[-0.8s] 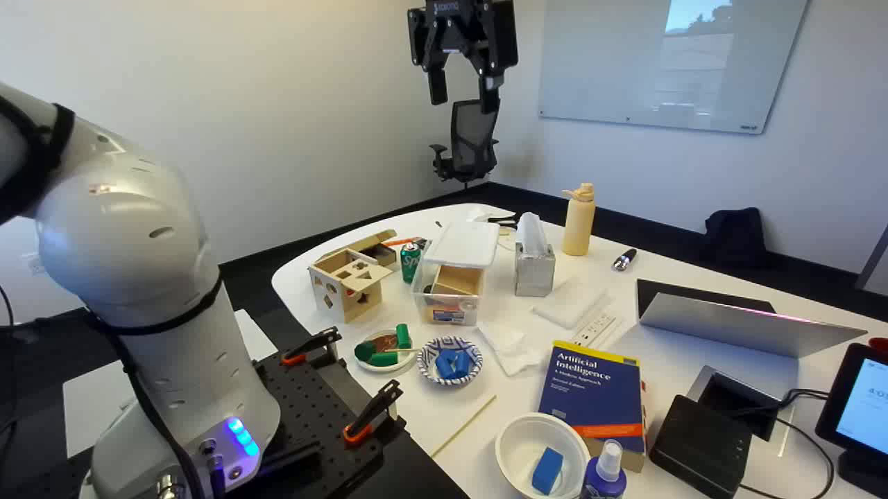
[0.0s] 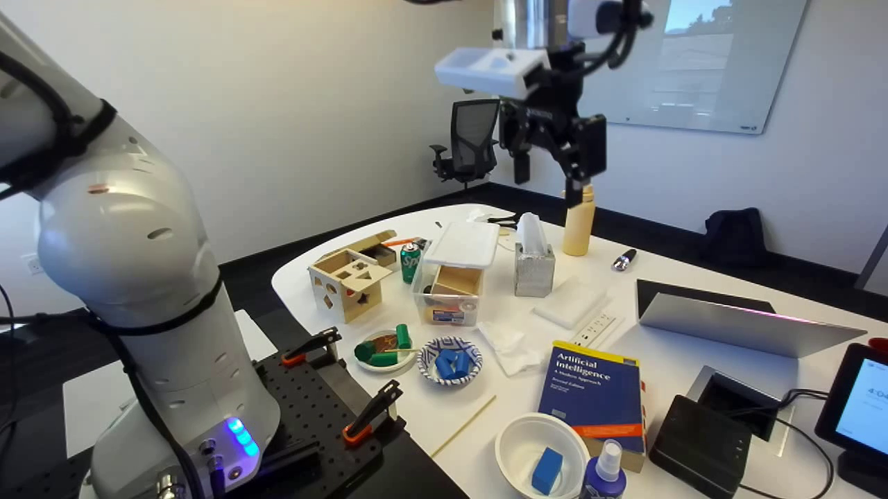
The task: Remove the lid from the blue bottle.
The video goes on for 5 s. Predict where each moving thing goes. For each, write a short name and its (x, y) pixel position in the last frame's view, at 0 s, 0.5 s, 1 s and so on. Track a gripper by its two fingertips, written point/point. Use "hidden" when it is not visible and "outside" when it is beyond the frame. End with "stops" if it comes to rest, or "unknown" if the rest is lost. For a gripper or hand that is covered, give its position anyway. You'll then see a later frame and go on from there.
clear plastic bottle lid: (610, 456) (610, 456) (610, 456) (610, 456) (610, 456) (611, 456) (613, 454) (616, 435) (648, 428) (677, 435) hidden
gripper: (572, 200)/(523, 180) (618, 303)/(573, 271) (631, 387)/(591, 340) (618, 444)/(582, 390) (631, 472)/(596, 415) (627, 470)/(611, 444) (630, 469)/(621, 453) (630, 454)/(620, 438) (658, 426)/(648, 410) (703, 491)/(694, 472) outside

